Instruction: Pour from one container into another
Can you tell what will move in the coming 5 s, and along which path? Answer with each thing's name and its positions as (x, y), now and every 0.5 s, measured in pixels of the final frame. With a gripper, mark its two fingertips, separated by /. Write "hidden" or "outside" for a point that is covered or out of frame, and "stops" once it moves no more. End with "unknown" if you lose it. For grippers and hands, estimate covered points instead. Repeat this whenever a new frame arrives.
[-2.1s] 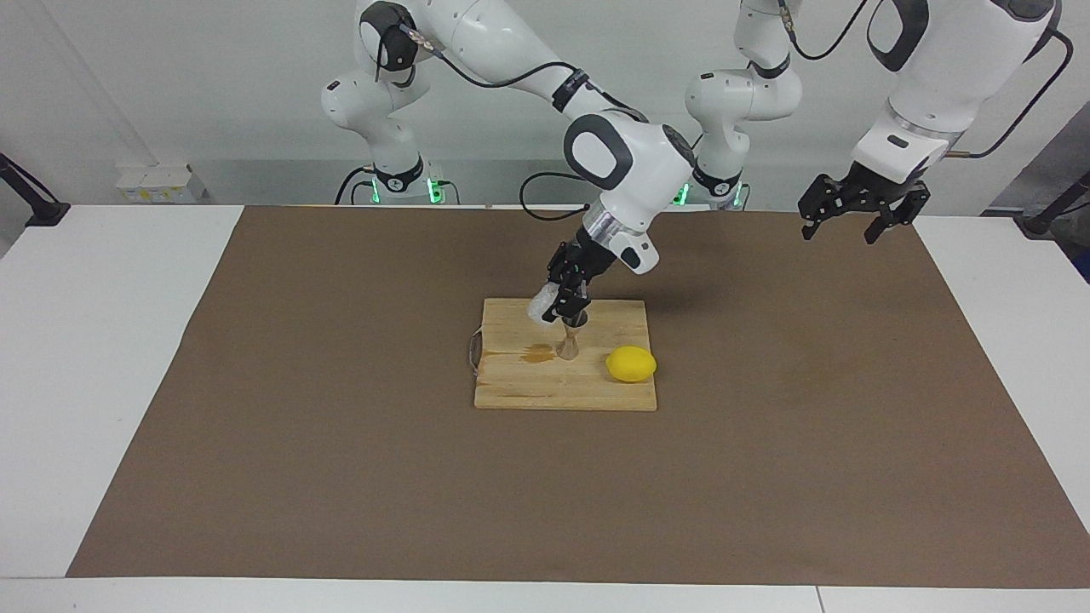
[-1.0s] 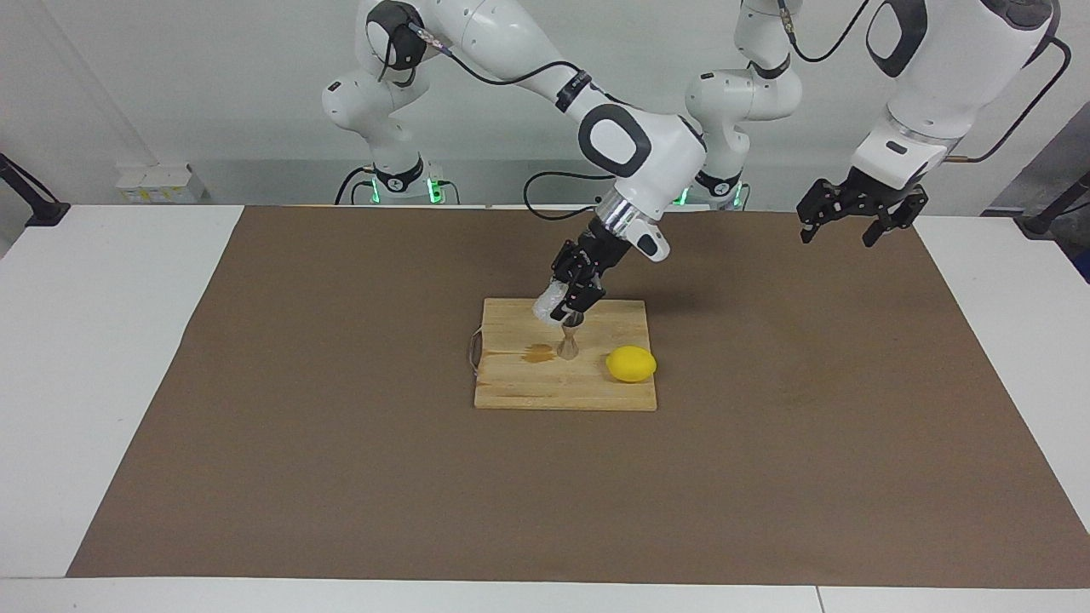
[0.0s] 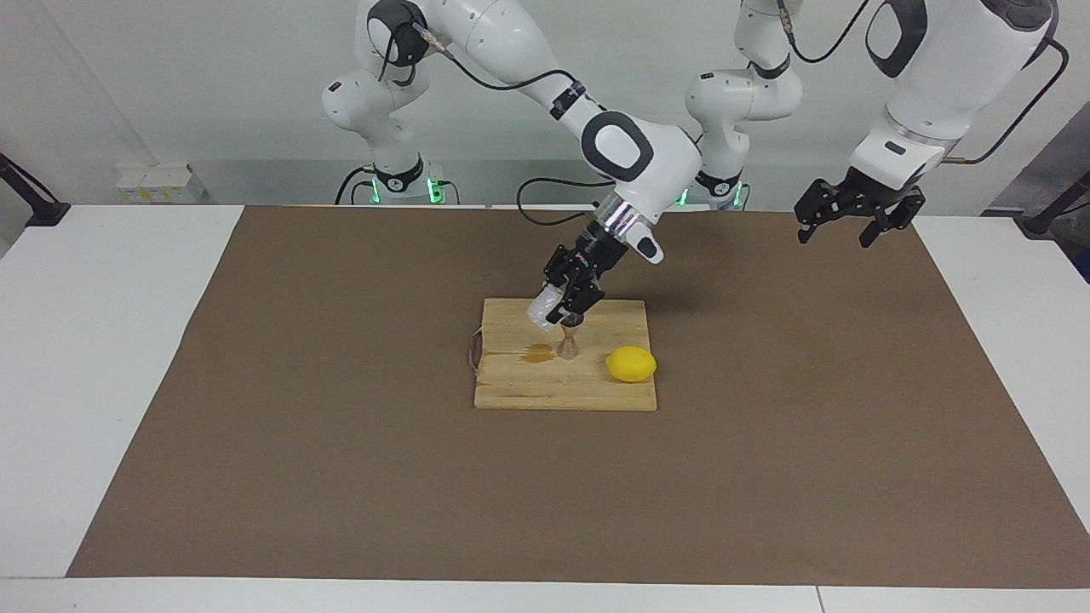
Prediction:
small clear glass cup: (545, 308) (545, 307) (548, 303) (548, 301) (548, 302) (545, 303) (538, 306) (526, 305) (509, 302) (483, 306) (457, 320)
robot's right gripper: (549, 321)/(539, 304) (549, 321)/(537, 305) (554, 316)/(541, 302) (553, 313)/(540, 300) (553, 314)/(540, 300) (550, 315)/(537, 301) (542, 318)/(531, 304) (529, 315)/(522, 301) (513, 313)/(512, 297) (483, 319)/(489, 300) (449, 332)/(459, 310)

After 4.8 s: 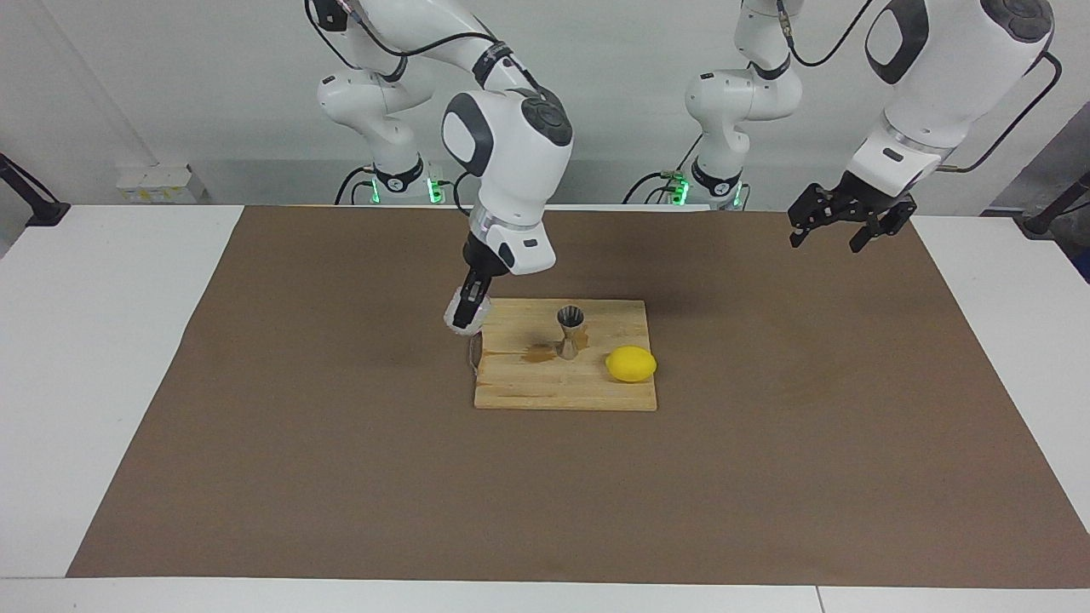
small clear glass cup: (465, 313) (443, 330) (415, 340) (390, 344) (373, 342) (358, 341) stops
robot's right gripper: (459, 325)/(467, 305) (436, 343)/(447, 319) (409, 357)/(418, 331) (386, 360)/(394, 335) (367, 356)/(373, 331) (355, 355)/(360, 332) (348, 355)/(352, 334) (353, 356)/(357, 333) (348, 358)/(355, 320) (345, 340)/(360, 300) (318, 312)/(350, 274)

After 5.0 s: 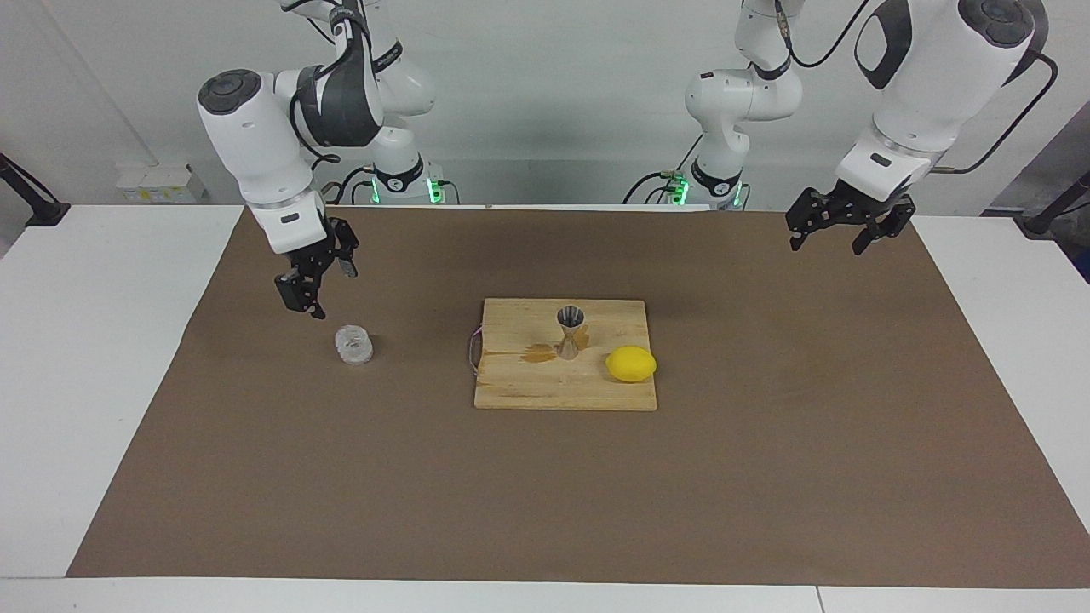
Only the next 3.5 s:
robot's right gripper: (320, 314)/(351, 276) (302, 297)/(346, 264) (294, 293)/(346, 263) (282, 276)/(345, 259) (277, 249)/(341, 249) (280, 229)/(338, 239) stops

